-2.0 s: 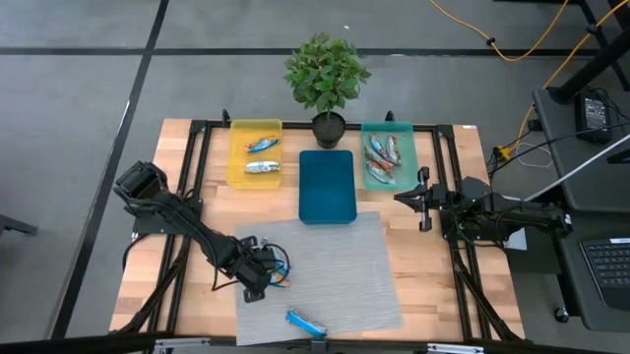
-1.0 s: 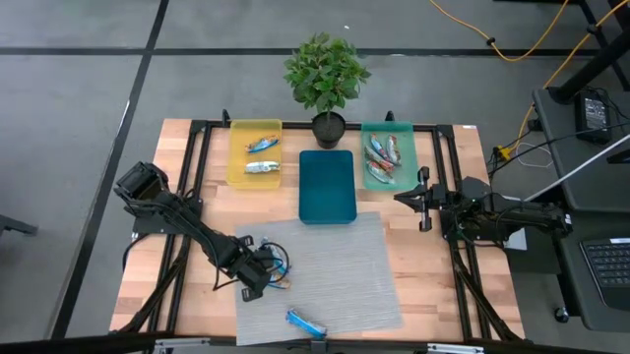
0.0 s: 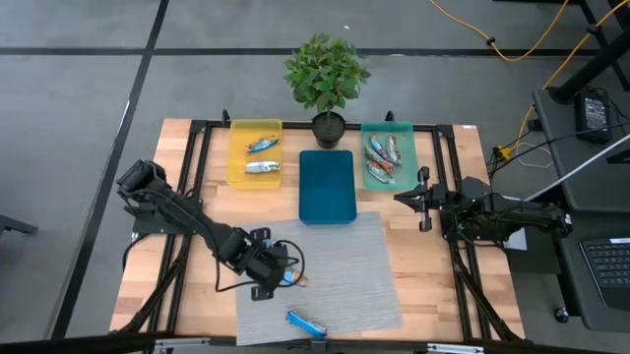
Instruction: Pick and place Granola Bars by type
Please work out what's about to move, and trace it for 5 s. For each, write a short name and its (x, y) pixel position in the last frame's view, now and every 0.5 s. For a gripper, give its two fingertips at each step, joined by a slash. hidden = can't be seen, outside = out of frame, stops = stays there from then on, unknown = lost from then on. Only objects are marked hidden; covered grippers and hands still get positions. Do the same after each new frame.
blue and orange granola bar: (291, 276) (281, 217) (269, 163) (256, 139) (256, 149) (254, 157) hidden (250, 159) stops
robot's left gripper: (276, 266)/(276, 268) (270, 213)/(271, 214) (252, 163)/(253, 164) (241, 135)/(242, 136) (243, 149)/(244, 150) (240, 158)/(242, 160) (251, 162)/(257, 169) (270, 201)/(270, 210) (277, 235)/(276, 245) (281, 254)/(278, 266) (280, 249)/(275, 266)

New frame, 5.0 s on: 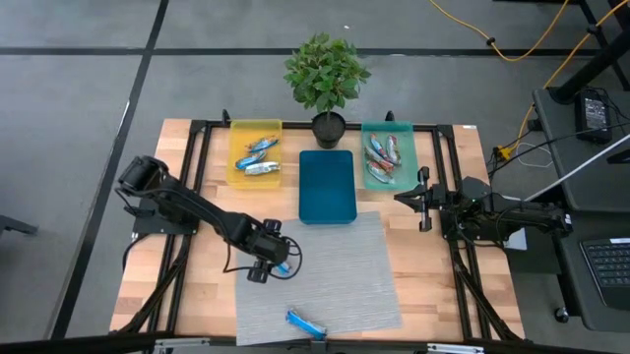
blue granola bar: (276, 256) (276, 256) (276, 256) (277, 258) (286, 254) (308, 223) (323, 180) (332, 184) (332, 169) (329, 172) (328, 176)
robot's left gripper: (280, 249)/(275, 266) (278, 249)/(274, 265) (276, 255)/(274, 263) (273, 257)/(272, 260) (283, 258)/(282, 262) (308, 218)/(307, 221) (318, 176)/(318, 179) (331, 180)/(330, 184) (332, 167)/(332, 170) (327, 169)/(327, 172) (327, 174)/(327, 177)

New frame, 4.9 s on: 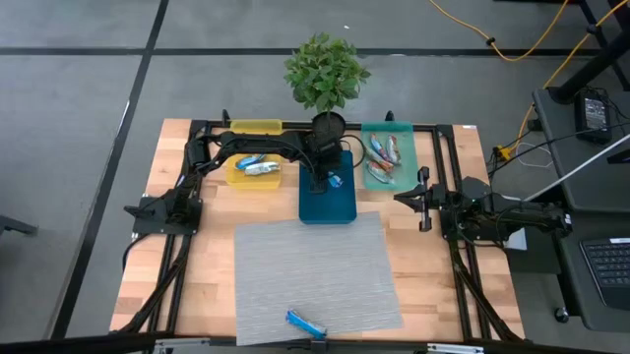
robot's left gripper: (327, 173)/(327, 176) (327, 174)/(327, 179) (323, 197)/(322, 202) (322, 230)/(320, 236) (317, 271)/(313, 277) (311, 285)/(307, 294) (308, 295)/(300, 315) (309, 308)/(302, 329) (303, 313)/(296, 332) (300, 317)/(295, 330) (298, 321)/(296, 328)

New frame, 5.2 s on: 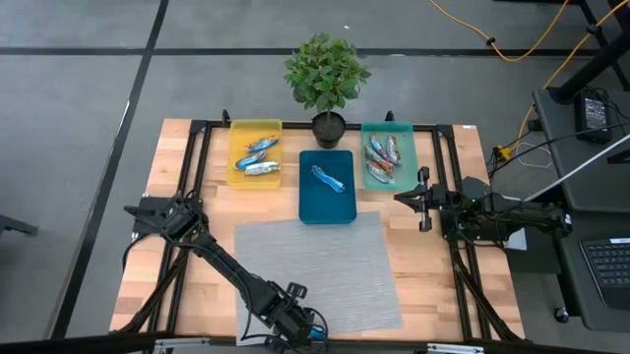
blue granola bar: (307, 326) (310, 322) (313, 306) (319, 245) (326, 185) (324, 153) (338, 175) (335, 191) (328, 195) stops
robot's left gripper: (297, 324)/(295, 327) (291, 316)/(291, 316) (299, 301)/(299, 301) (314, 263)/(314, 263) (310, 189)/(310, 190) (310, 158)/(310, 159) (328, 177)/(328, 177) (328, 188)/(328, 188) (322, 190)/(322, 193) (307, 185)/(307, 191) (280, 179)/(281, 180)

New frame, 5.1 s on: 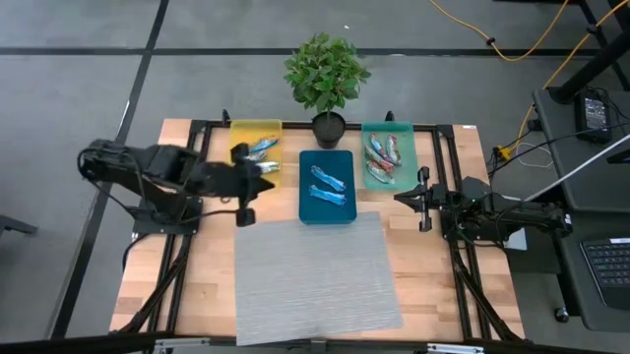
robot's left gripper: (274, 184)/(274, 184) (265, 181)/(265, 181) (261, 185)/(261, 185) (246, 192)/(246, 192) (249, 201)/(249, 201) stops

